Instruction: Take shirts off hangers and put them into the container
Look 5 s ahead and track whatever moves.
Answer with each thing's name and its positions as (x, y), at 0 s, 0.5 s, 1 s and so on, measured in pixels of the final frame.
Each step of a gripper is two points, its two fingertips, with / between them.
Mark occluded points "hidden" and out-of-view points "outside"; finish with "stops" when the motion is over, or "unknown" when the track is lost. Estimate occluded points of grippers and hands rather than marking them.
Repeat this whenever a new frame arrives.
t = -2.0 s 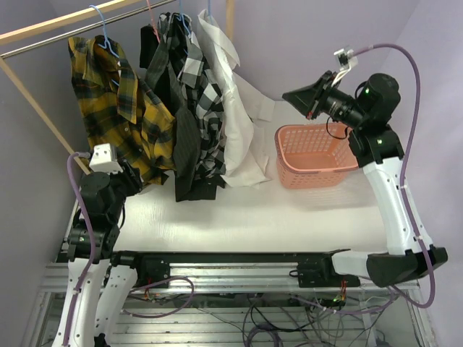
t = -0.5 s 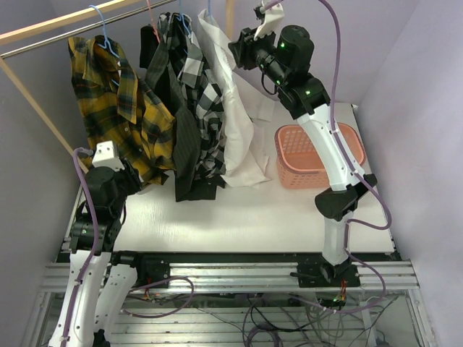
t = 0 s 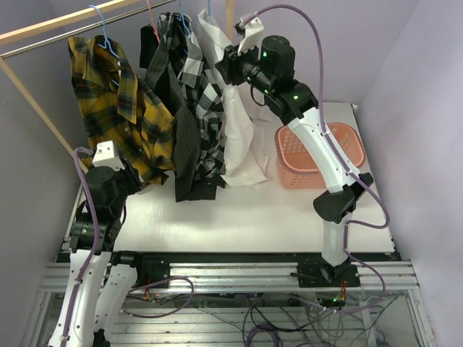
white shirt: (237, 114) (237, 111) (239, 106) (239, 103) (240, 97) (249, 98) (264, 106) (278, 122) (285, 144) (288, 154) (291, 163)
blue wire hanger: (214, 40) (216, 42) (219, 41) (220, 35) (222, 28) (235, 28) (255, 38) (269, 58) (271, 85) (275, 96) (279, 107)
robot's left gripper: (127, 173)/(137, 171) (128, 173)/(137, 171) (128, 173)/(137, 171) (128, 173)/(137, 171) (125, 152)/(138, 151) (139, 125)/(155, 128) (149, 88)/(165, 91) (210, 75)/(228, 85) (208, 76)/(227, 87) (225, 90)/(241, 104) (245, 98)/(246, 99)
robot's right gripper: (217, 65)/(225, 60) (236, 81)/(243, 78) (245, 73)/(250, 71) (245, 72)/(246, 71) (251, 48)/(252, 48) (268, 45)/(269, 44) (296, 49)/(297, 49) (319, 89)/(320, 88) (333, 131)/(334, 131) (331, 133)/(331, 132) (330, 139)/(330, 138)

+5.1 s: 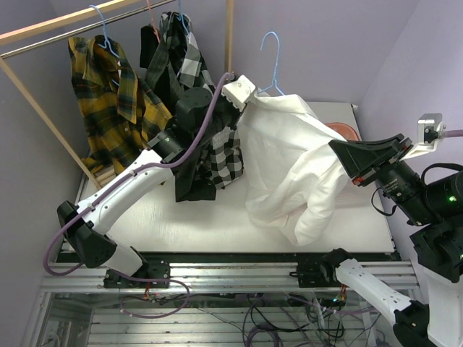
white shirt: (292, 166) (292, 165) (286, 153) (280, 177) (270, 195) (253, 208) (234, 220) (213, 228) (205, 228) (192, 225) (187, 223)
blue wire hanger: (281, 110) (279, 105) (268, 94) (265, 119) (253, 139) (242, 147) (233, 153) (220, 156) (217, 153) (207, 153) (205, 150)
robot's left gripper: (248, 100)/(248, 100) (242, 95)/(242, 95) (226, 73)/(226, 73) (229, 93)/(229, 93) (238, 114)/(238, 114) (251, 133)/(251, 133) (264, 138)/(264, 138) (262, 134)/(262, 134) (263, 136)/(263, 136) (257, 138)/(257, 138) (258, 140)/(258, 140)
robot's right gripper: (331, 139)/(332, 139) (329, 147)/(331, 146) (312, 169)/(320, 161) (323, 184)/(332, 167) (310, 167)/(319, 152) (296, 147)/(306, 133) (283, 139)/(291, 124) (279, 145)/(287, 128) (277, 145)/(285, 128) (269, 148)/(277, 130) (267, 147)/(271, 132)

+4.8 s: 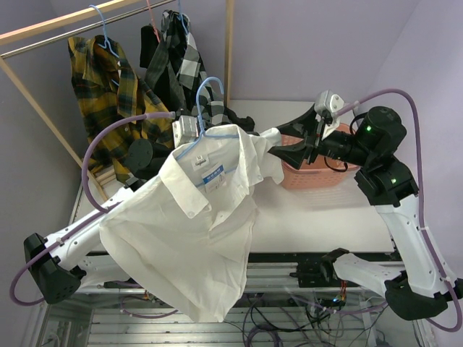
white shirt: (188, 224) (184, 220) (190, 213) (206, 202) (234, 194) (262, 186) (280, 191) (294, 196) (307, 195) (309, 194) (305, 191)
blue wire hanger: (205, 152) (205, 148) (215, 139) (235, 134) (265, 125) (294, 115) (306, 123) (311, 131) (314, 129) (314, 131) (308, 129)
robot's left gripper: (258, 140)/(258, 140) (259, 139)/(259, 139) (238, 108)/(257, 132) (178, 91)/(211, 102) (133, 91)/(170, 91) (103, 93)/(144, 93) (171, 82)/(204, 98) (216, 103)/(242, 121) (250, 105)/(274, 128) (258, 107)/(280, 132) (278, 114)/(291, 132)
robot's right gripper: (267, 148)/(273, 130) (265, 142)/(266, 141) (274, 139)/(275, 137) (297, 144)/(298, 143) (327, 141)/(329, 140) (345, 143)/(347, 142) (352, 145)/(354, 144) (377, 145)/(379, 144) (386, 149)/(388, 148) (382, 149)/(384, 148) (386, 150)/(388, 149)

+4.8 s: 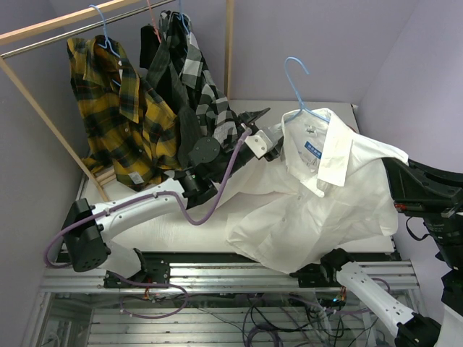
white shirt: (310, 194) (294, 185) (278, 177) (262, 177) (262, 177) (262, 179) (261, 183) (257, 186) (253, 189) stops
blue wire hanger: (314, 133) (295, 119) (277, 104) (271, 113) (276, 112) (277, 115) (275, 126) (258, 131) (240, 136) (225, 139) (227, 135)
robot's left gripper: (272, 111)/(289, 133) (290, 118)/(290, 118) (236, 92)/(236, 92) (222, 110)/(222, 110) (228, 110)/(228, 110) (229, 113)/(229, 113) (229, 122)/(229, 122) (216, 137)/(216, 137) (193, 148)/(193, 148) (181, 143)/(181, 143) (184, 143)/(184, 143)
robot's right gripper: (386, 150)/(388, 149) (387, 150)/(388, 149) (338, 129)/(363, 125) (315, 138)/(335, 130) (290, 154)/(307, 147) (284, 150)/(300, 143) (313, 136)/(314, 136) (342, 132)/(343, 132) (321, 126)/(322, 126) (308, 136)/(330, 128) (279, 163)/(293, 156)

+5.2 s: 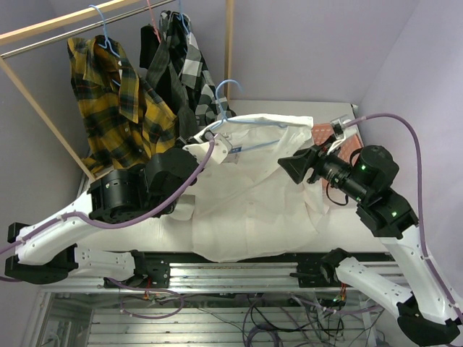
white shirt: (252, 188) (251, 188) (247, 191) (237, 207) (235, 218) (236, 217) (235, 214) (234, 210) (233, 206) (235, 215) (235, 218)
blue wire hanger: (226, 135) (228, 139) (212, 152) (211, 160) (238, 184) (241, 180) (247, 169) (261, 157) (275, 145) (292, 142) (289, 112)
robot's left gripper: (184, 144)/(184, 144) (183, 149)/(183, 149) (164, 159)/(164, 159) (165, 164)/(165, 164) (194, 175)/(194, 175) (199, 173)/(199, 173) (195, 169)/(195, 169) (203, 162)/(213, 179) (203, 166)/(208, 174) (193, 163)/(198, 169) (179, 167)/(182, 171)
robot's right gripper: (279, 158)/(292, 152) (302, 146)/(302, 146) (320, 130)/(321, 130) (304, 132)/(316, 127) (283, 169)/(288, 157) (284, 185)/(287, 173) (287, 183)/(288, 181) (304, 175)/(304, 174) (314, 166)/(315, 166) (334, 172)/(335, 172) (333, 151)/(334, 150)

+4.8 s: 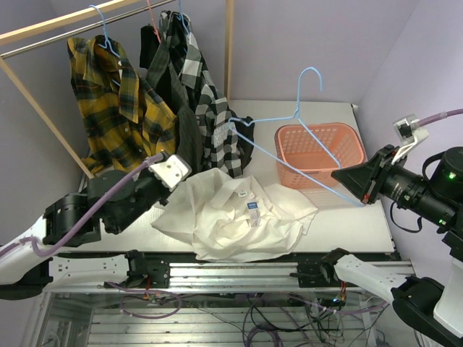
blue wire hanger: (297, 138) (273, 76) (224, 63) (206, 53) (201, 39) (203, 24) (211, 12) (212, 18) (216, 24) (226, 27) (231, 29)
robot's left gripper: (181, 164)/(185, 168) (181, 175)/(184, 178) (177, 172)/(180, 175) (182, 172)/(185, 175) (190, 175)/(192, 177) (200, 176)/(202, 177) (200, 175)/(201, 176) (204, 176)/(205, 177) (202, 174)/(206, 178) (183, 162)/(208, 180) (158, 166)/(158, 166)
robot's right gripper: (333, 171)/(334, 170) (292, 101)/(293, 100) (246, 78)/(247, 78) (227, 72)/(228, 71) (220, 60)/(221, 59) (221, 41)/(222, 41) (231, 24)/(232, 23) (232, 43)/(233, 42) (237, 47)/(243, 44) (251, 57)/(273, 47) (287, 83)/(313, 75)

